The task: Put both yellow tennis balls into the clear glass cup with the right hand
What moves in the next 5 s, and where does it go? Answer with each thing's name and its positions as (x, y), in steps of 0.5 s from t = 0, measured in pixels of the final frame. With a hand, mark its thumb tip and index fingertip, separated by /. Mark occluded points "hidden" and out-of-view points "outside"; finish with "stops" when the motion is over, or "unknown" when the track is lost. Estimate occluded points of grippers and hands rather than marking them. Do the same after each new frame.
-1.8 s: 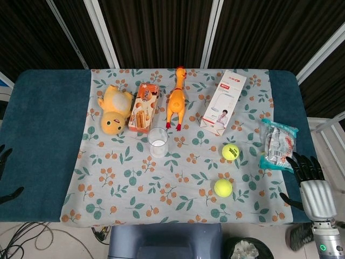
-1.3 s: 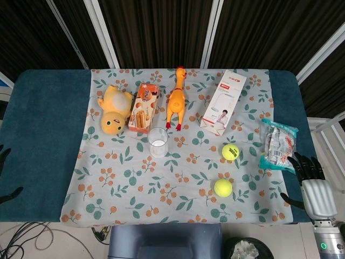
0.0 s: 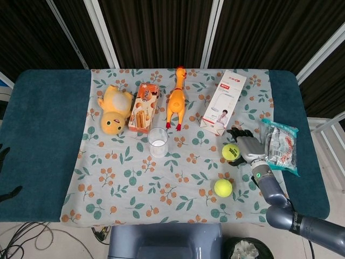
yellow tennis ball: (231, 152) (231, 152) (230, 151) (229, 146) (219, 126) (186, 123) (166, 131) (162, 134) (160, 139) (159, 145) (160, 145)
left robot hand: (22, 187)/(9, 148) (22, 187)/(10, 148) (21, 187)/(9, 148) (20, 187)/(8, 148) (19, 187)/(7, 148) (18, 186)/(4, 148) (16, 186)/(3, 147) stops
right robot hand: (229, 163)/(227, 131) (227, 165)/(225, 138) (225, 160)/(224, 143) (223, 154)/(223, 138) (215, 135)/(213, 117) (183, 133)/(179, 114) (164, 142)/(159, 123) (161, 145)/(154, 126) (161, 145)/(154, 124) (176, 147)/(170, 124) (211, 167)/(205, 143)

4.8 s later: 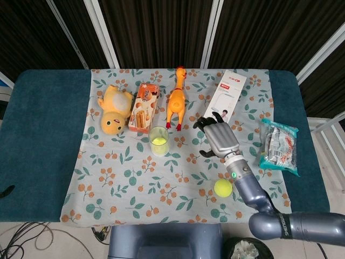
yellow tennis ball: (223, 188) (223, 188) (223, 188) (223, 188) (223, 188) (223, 188) (222, 188) (220, 175) (207, 150) (179, 136) (161, 134)
right robot hand: (200, 152)/(194, 127) (222, 185)/(215, 161) (221, 196)/(215, 172) (221, 199)/(215, 176) (219, 198)/(213, 176) (218, 199)/(213, 177) (216, 197)/(213, 181) (213, 183)/(210, 170) (200, 159)/(197, 143) (174, 145)/(170, 129) (157, 144)/(152, 127)

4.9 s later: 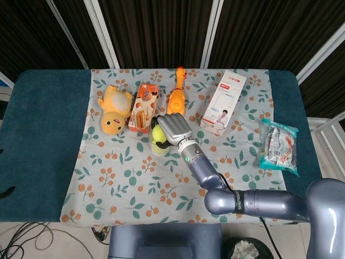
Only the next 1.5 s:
yellow tennis ball: (162, 133) (160, 137) (158, 140) (159, 140)
right robot hand: (156, 143)/(151, 127) (161, 148)/(154, 126) (162, 146)/(154, 119) (205, 145)/(198, 115)

